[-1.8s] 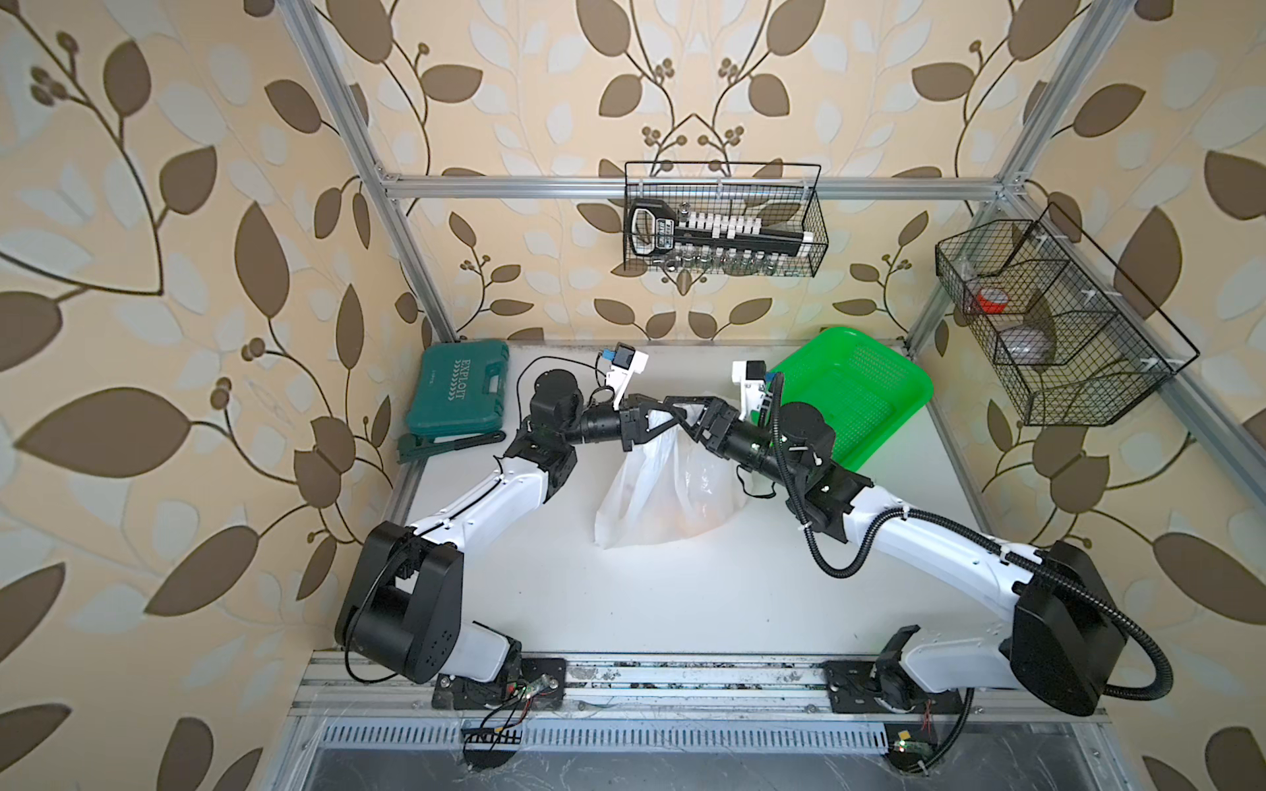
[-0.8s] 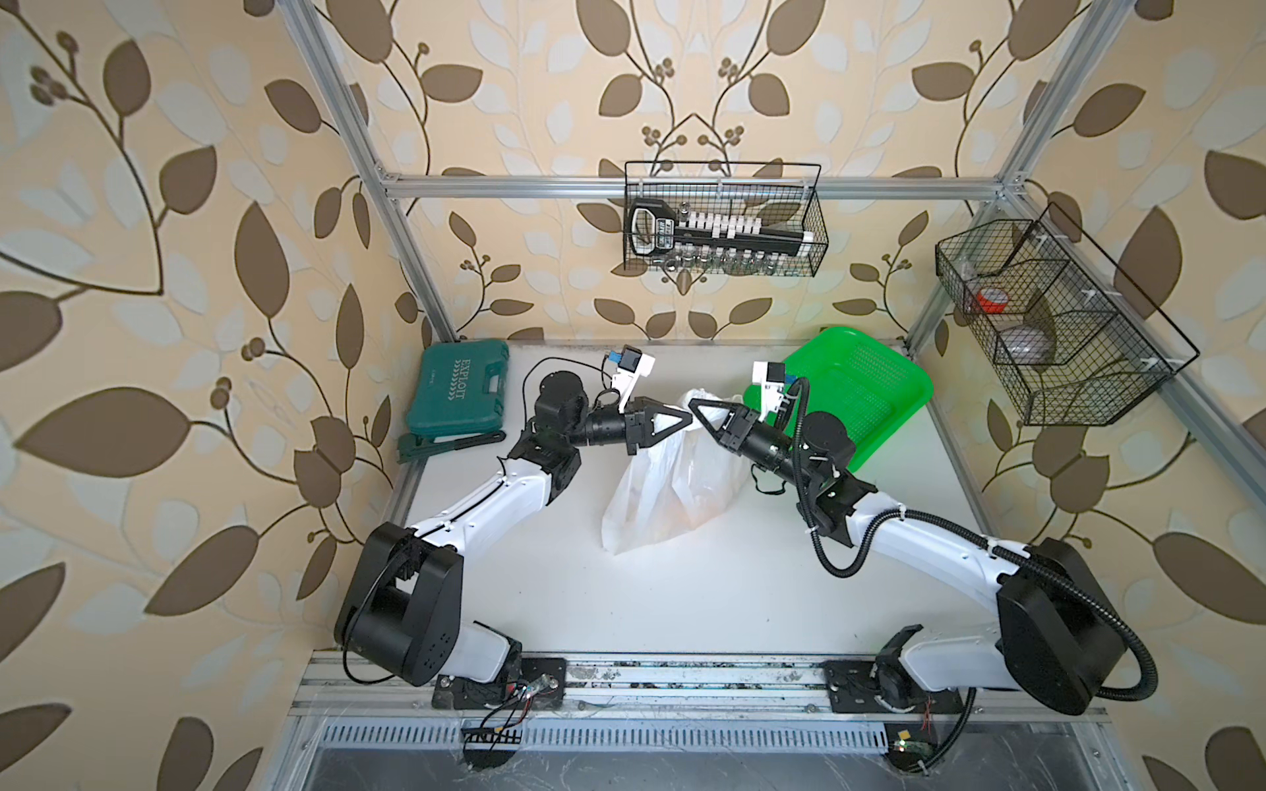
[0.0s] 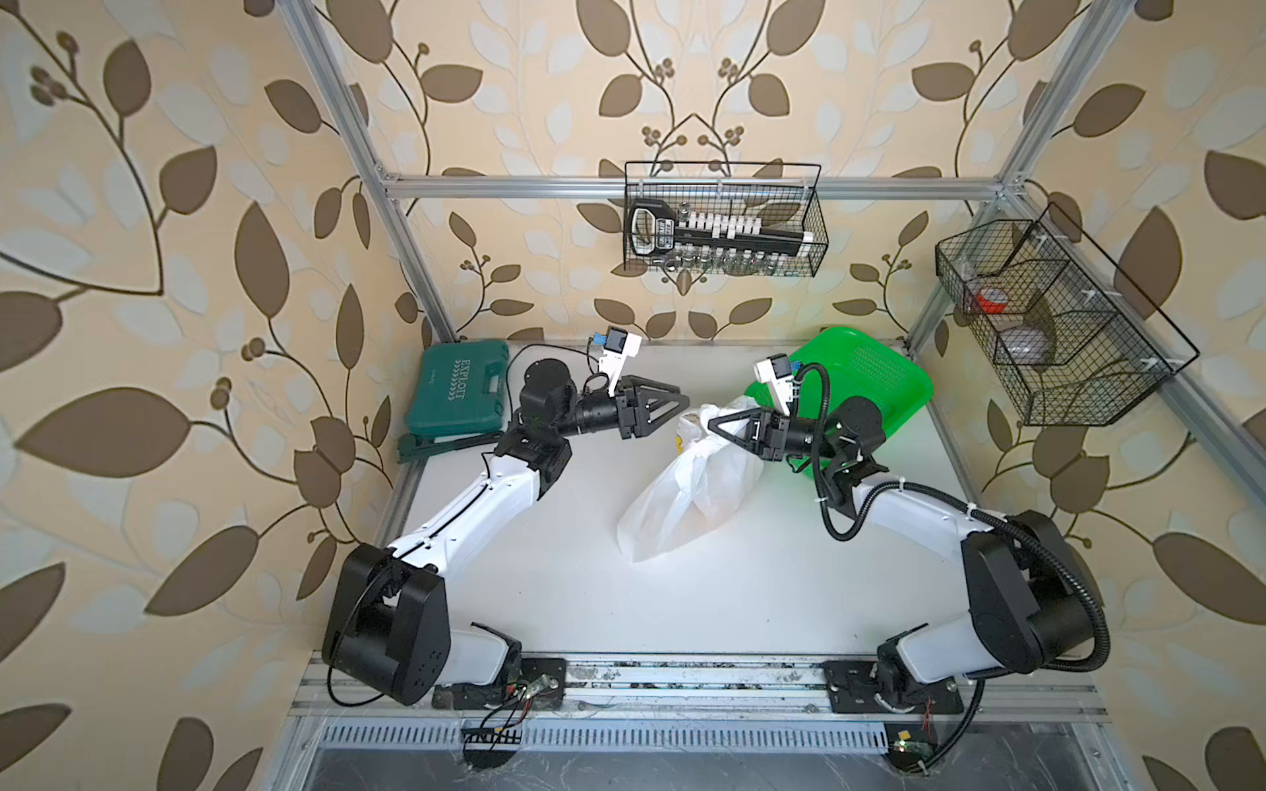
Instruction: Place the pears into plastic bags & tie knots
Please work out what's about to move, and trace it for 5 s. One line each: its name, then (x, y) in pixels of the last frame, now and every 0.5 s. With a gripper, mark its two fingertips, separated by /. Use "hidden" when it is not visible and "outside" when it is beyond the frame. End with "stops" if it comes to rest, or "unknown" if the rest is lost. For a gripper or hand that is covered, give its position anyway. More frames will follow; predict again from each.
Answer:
robot's left gripper: (681, 393)/(689, 402) (704, 411)/(710, 419) (708, 412)/(712, 416) (712, 411)/(712, 412) (711, 409)/(712, 410) (711, 412)/(711, 412) (710, 412)/(711, 412) (710, 412)/(710, 413) (700, 396)/(701, 396) (687, 389)/(688, 389) (661, 386)/(662, 386)
robot's right gripper: (709, 424)/(709, 423) (708, 428)/(707, 427) (707, 428)/(707, 428) (715, 430)/(713, 423) (731, 454)/(733, 448) (707, 470)/(709, 468) (704, 451)/(707, 453) (701, 446)/(702, 446) (715, 469)/(715, 469) (730, 496)/(731, 496) (755, 493)/(756, 494)

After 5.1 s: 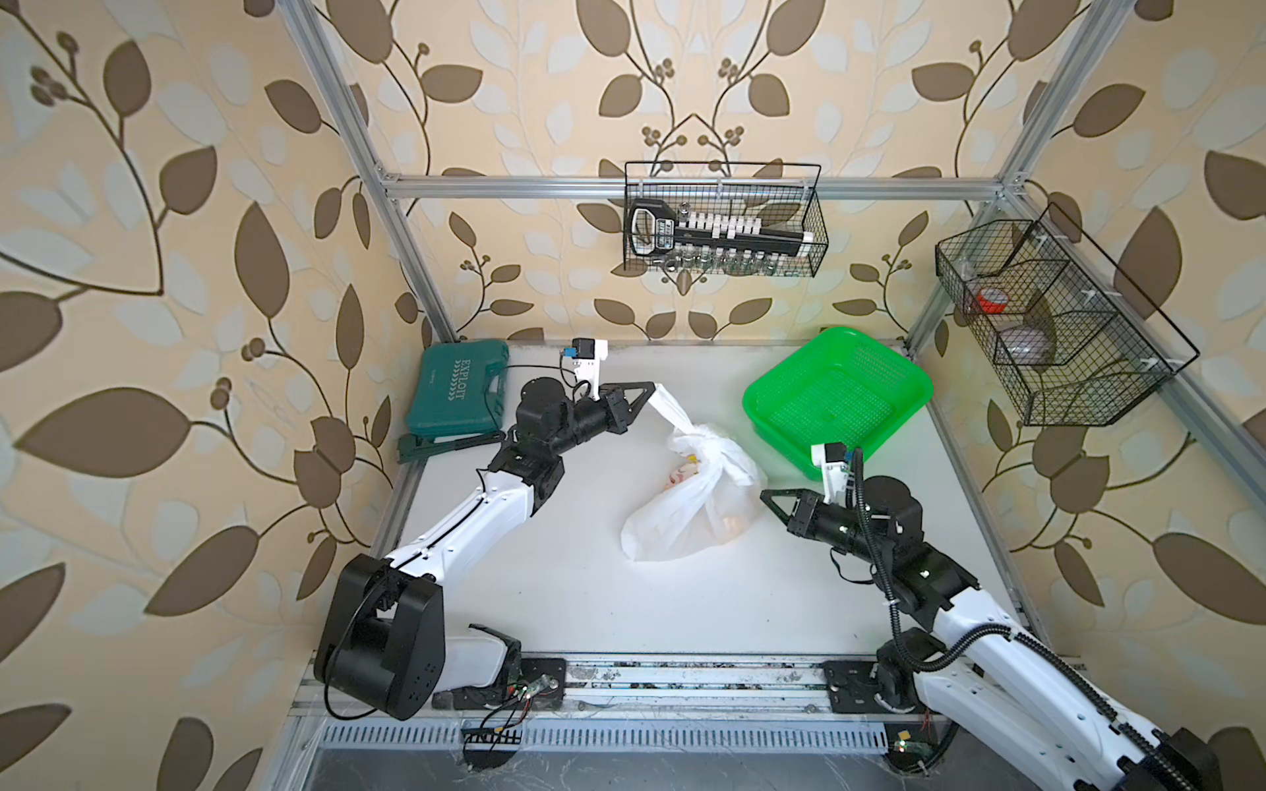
robot's left gripper: (650, 385)/(651, 385) (626, 385)/(628, 385) (633, 388)/(634, 388) (635, 390)/(636, 390) (638, 391)/(639, 391) (641, 393)/(642, 393) (638, 397)/(639, 397) (626, 422)/(627, 422) (615, 445)/(619, 444) (519, 382)/(570, 368) (490, 477)/(541, 470)
robot's right gripper: (762, 495)/(763, 495) (756, 502)/(764, 506) (699, 490)/(709, 493) (705, 473)/(715, 478) (698, 477)/(708, 483) (692, 457)/(693, 457) (729, 492)/(730, 492) (770, 509)/(771, 509) (779, 514)/(782, 516) (826, 409)/(865, 436) (854, 449)/(907, 464)

